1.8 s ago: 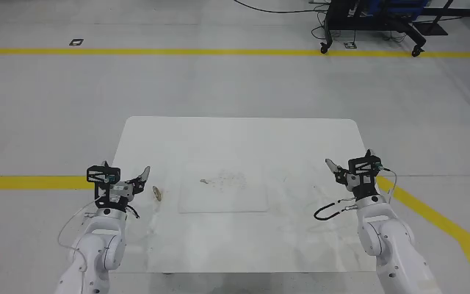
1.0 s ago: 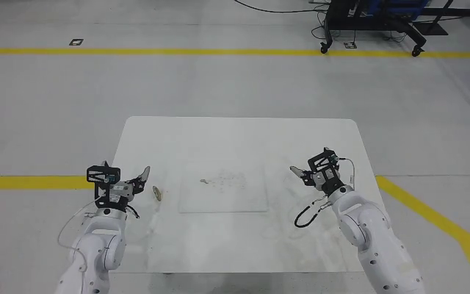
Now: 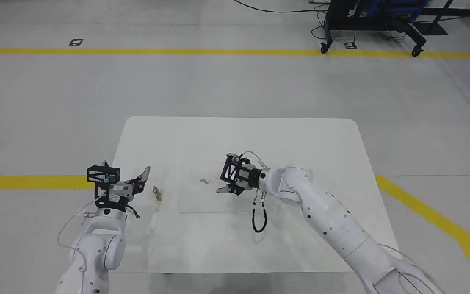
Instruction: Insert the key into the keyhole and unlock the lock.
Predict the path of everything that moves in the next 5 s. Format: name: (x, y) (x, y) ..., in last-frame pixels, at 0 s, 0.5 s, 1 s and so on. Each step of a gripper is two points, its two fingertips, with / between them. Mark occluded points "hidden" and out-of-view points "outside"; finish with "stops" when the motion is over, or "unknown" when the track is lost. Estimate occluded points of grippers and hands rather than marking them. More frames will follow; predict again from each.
thin white sheet: (223, 187) (223, 187) (223, 187) (222, 187) (222, 190) (223, 191) (223, 191) (223, 191) (223, 191) (225, 190) (235, 183)
robot's left gripper: (106, 163)/(153, 169) (106, 163)/(153, 169) (106, 163)/(153, 169) (106, 163)/(153, 169) (106, 163)/(153, 169) (106, 163)/(153, 169) (150, 137)/(190, 156) (155, 144)/(190, 166) (162, 148)/(193, 172) (161, 148)/(193, 172) (167, 153)/(198, 179)
robot's right gripper: (217, 194)/(231, 155) (206, 196)/(212, 163) (200, 190)/(203, 175) (199, 182)/(199, 181) (197, 184)/(197, 183) (198, 184)/(198, 184) (198, 184)/(198, 184) (198, 184)/(198, 184) (198, 184)/(198, 184) (199, 182)/(199, 182) (209, 175)/(209, 175)

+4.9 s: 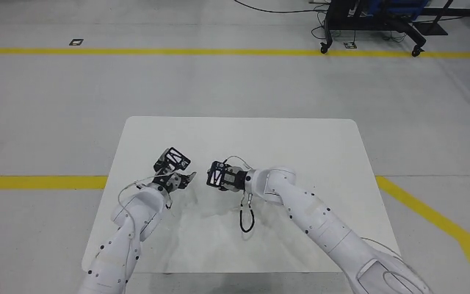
small silver key: (209, 173) (209, 175) (210, 177) (215, 171) (221, 164) (222, 159) (217, 160) (212, 161) (209, 161) stops
robot's left gripper: (165, 151)/(198, 176) (166, 150)/(201, 175) (162, 143)/(200, 166) (179, 148)/(194, 165) (181, 143)/(172, 146) (200, 158)/(195, 167) (207, 162)/(206, 166) (210, 167)/(210, 167) (206, 161)/(206, 161) stops
robot's right gripper: (208, 175)/(208, 175) (209, 172)/(209, 172) (208, 176)/(208, 176) (222, 162)/(222, 162) (228, 158)/(228, 158) (221, 154)/(221, 153) (210, 157)/(210, 157) (211, 155)/(211, 155) (210, 157)/(210, 157) (209, 159)/(209, 159) (208, 161)/(208, 161)

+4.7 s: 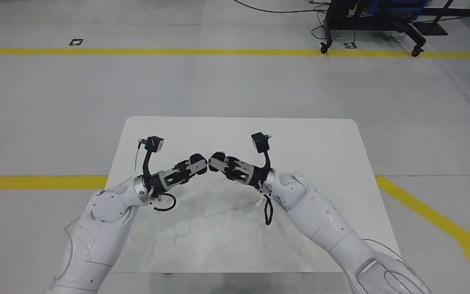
small silver key: (207, 162) (206, 159) (205, 156) (204, 154) (205, 154) (208, 164) (213, 182) (214, 187) (214, 189) (225, 176) (252, 146)
robot's left gripper: (206, 161)/(206, 163) (206, 162)/(206, 162) (199, 154)/(199, 154) (199, 155)/(199, 155) (199, 155)/(199, 155) (197, 155)/(197, 155) (210, 183)/(210, 183) (213, 188)/(213, 188) (213, 188)/(213, 188) (198, 165)/(198, 173) (154, 151)/(175, 170)
robot's right gripper: (209, 160)/(209, 160) (207, 161)/(207, 161) (213, 171)/(212, 154) (214, 172)/(213, 154) (214, 172)/(213, 154) (217, 169)/(218, 152) (221, 194)/(223, 175) (216, 189)/(217, 182) (215, 189)/(215, 188) (228, 176)/(228, 176) (256, 142)/(256, 142)

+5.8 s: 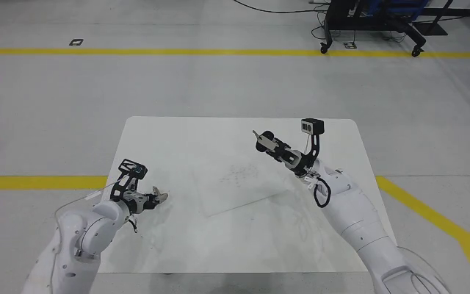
small silver key: (256, 135) (256, 135) (256, 135) (256, 135) (256, 135) (256, 135) (246, 124) (220, 104) (195, 120) (185, 133) (187, 139)
brass padlock: (157, 193) (157, 193) (156, 193) (156, 192) (160, 184) (174, 166) (189, 157) (195, 158) (193, 158) (175, 148) (177, 147)
robot's left gripper: (137, 185)/(170, 198) (150, 186)/(167, 193) (154, 190)/(160, 192) (157, 190)/(158, 191) (153, 187)/(154, 187) (179, 152)/(179, 152) (190, 151)/(190, 151) (192, 155)/(192, 155) (192, 154)/(192, 154) (178, 139)/(178, 139) (180, 138)/(180, 137)
robot's right gripper: (258, 137)/(258, 137) (258, 137)/(258, 137) (258, 137)/(258, 137) (258, 137)/(258, 137) (258, 137)/(258, 137) (258, 137)/(258, 137) (246, 136)/(246, 136) (220, 103)/(220, 104) (193, 126)/(193, 126) (184, 142)/(184, 143) (187, 139)/(187, 139)

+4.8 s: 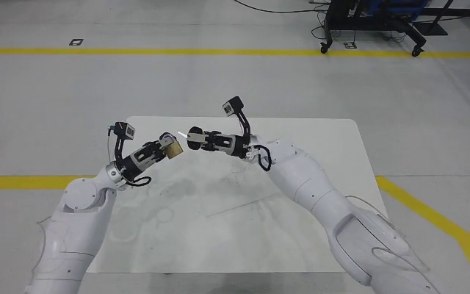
small silver key: (184, 135) (194, 145) (201, 156) (202, 165) (201, 167) (202, 167) (203, 165) (202, 164) (197, 167) (198, 168) (203, 167)
brass padlock: (172, 147) (180, 145) (184, 143) (190, 146) (193, 152) (195, 156) (195, 156) (195, 157) (194, 157) (193, 153) (195, 157)
robot's left gripper: (175, 137)/(175, 137) (185, 133)/(185, 133) (185, 137)/(185, 137) (194, 140)/(194, 140) (199, 155)/(199, 155) (197, 152)/(197, 151) (197, 154)/(197, 153) (197, 155)/(197, 155) (196, 154)/(196, 154) (195, 150)/(195, 149) (198, 155)/(198, 155)
robot's right gripper: (186, 136)/(186, 136) (201, 152)/(201, 152) (200, 155)/(200, 155) (204, 166)/(204, 165) (207, 164)/(207, 164) (208, 167)/(208, 167) (210, 161)/(211, 160) (206, 165)/(206, 164) (201, 167)/(202, 166) (204, 167)/(204, 167) (205, 168)/(205, 168)

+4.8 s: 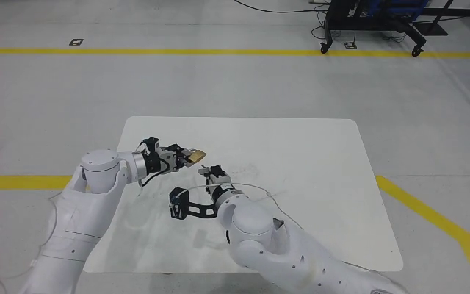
small silver key: (203, 168) (203, 166) (202, 165) (201, 166) (200, 166) (203, 173) (205, 177) (202, 178) (201, 182) stops
brass padlock: (195, 156) (195, 158) (195, 159) (197, 160) (196, 159) (196, 163) (198, 169) (197, 171) (196, 173) (197, 175) (198, 177)
robot's left gripper: (197, 153)/(197, 152) (197, 156)/(198, 155) (198, 157)/(198, 157) (198, 158)/(198, 157) (198, 158)/(198, 158) (197, 158)/(197, 158) (201, 168)/(201, 167) (200, 170)/(200, 170) (200, 171)/(200, 170) (201, 175)/(201, 174) (200, 176)/(200, 176)
robot's right gripper: (207, 169)/(207, 168) (205, 167)/(205, 167) (205, 166)/(205, 166) (205, 166)/(205, 165) (202, 167)/(202, 167) (207, 174)/(207, 173) (206, 177)/(206, 177) (203, 178)/(203, 177) (199, 185)/(199, 185) stops

